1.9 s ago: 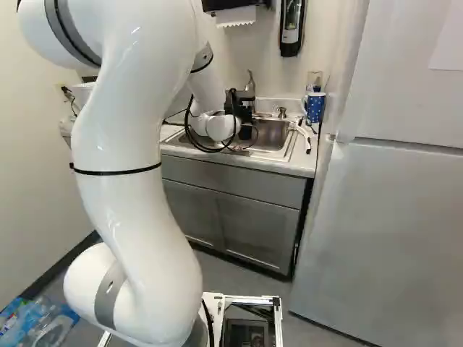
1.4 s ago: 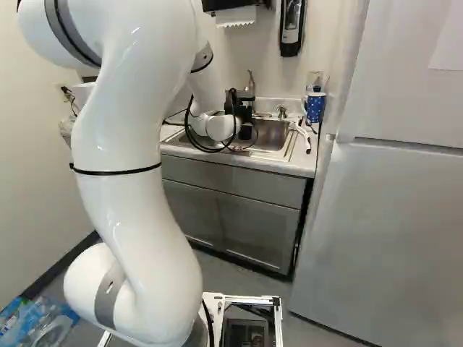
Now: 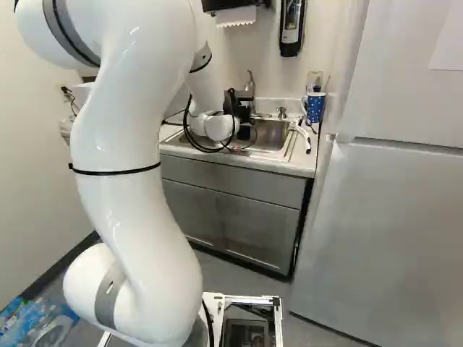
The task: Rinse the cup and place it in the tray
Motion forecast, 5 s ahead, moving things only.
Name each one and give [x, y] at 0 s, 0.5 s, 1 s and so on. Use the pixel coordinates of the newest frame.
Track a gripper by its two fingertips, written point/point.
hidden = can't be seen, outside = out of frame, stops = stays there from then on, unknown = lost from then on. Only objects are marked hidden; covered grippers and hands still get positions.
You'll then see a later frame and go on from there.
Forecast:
dark cup: [243, 124] [234, 124] [224, 124] [216, 119] [210, 112] [205, 107] [202, 105] stops
black robot gripper: [235, 116]/[250, 118] [226, 117]/[241, 118] [216, 117]/[231, 118] [208, 112]/[223, 113] [202, 106]/[218, 107] [197, 101]/[213, 102] [194, 99]/[210, 100] [195, 97]/[210, 102] [196, 95]/[209, 105] [198, 94]/[208, 107] [200, 94]/[206, 109]

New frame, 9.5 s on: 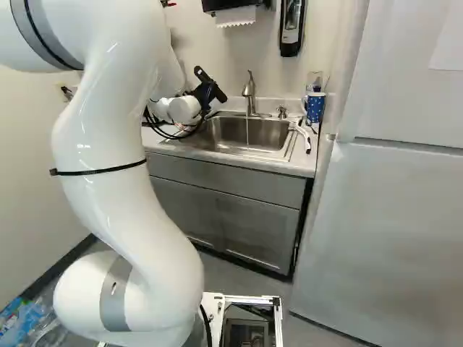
dark cup: [201, 103] [201, 104] [201, 104] [201, 105] [202, 105] [201, 105] [199, 103] [193, 103] [190, 105] stops
black robot gripper: [198, 95]/[208, 107] [197, 96]/[208, 105] [195, 98]/[209, 103] [194, 99]/[210, 100] [194, 99]/[210, 100] [193, 99]/[209, 99] [191, 98]/[206, 98] [185, 98]/[201, 98] [182, 100]/[198, 101] stops

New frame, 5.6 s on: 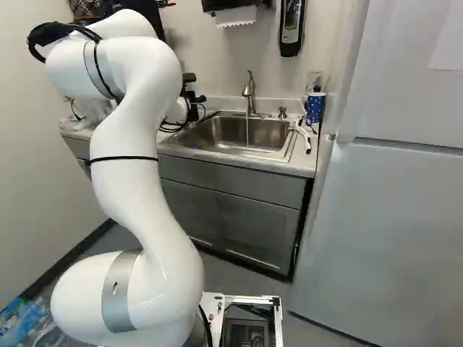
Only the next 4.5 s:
black robot gripper: [176, 97]/[203, 98] [175, 93]/[203, 94] [175, 89]/[203, 90] [175, 85]/[203, 86] [179, 81]/[208, 81] [186, 74]/[215, 74] [195, 67]/[224, 67] [204, 60]/[233, 61] [213, 57]/[241, 58] [218, 57]/[246, 58]

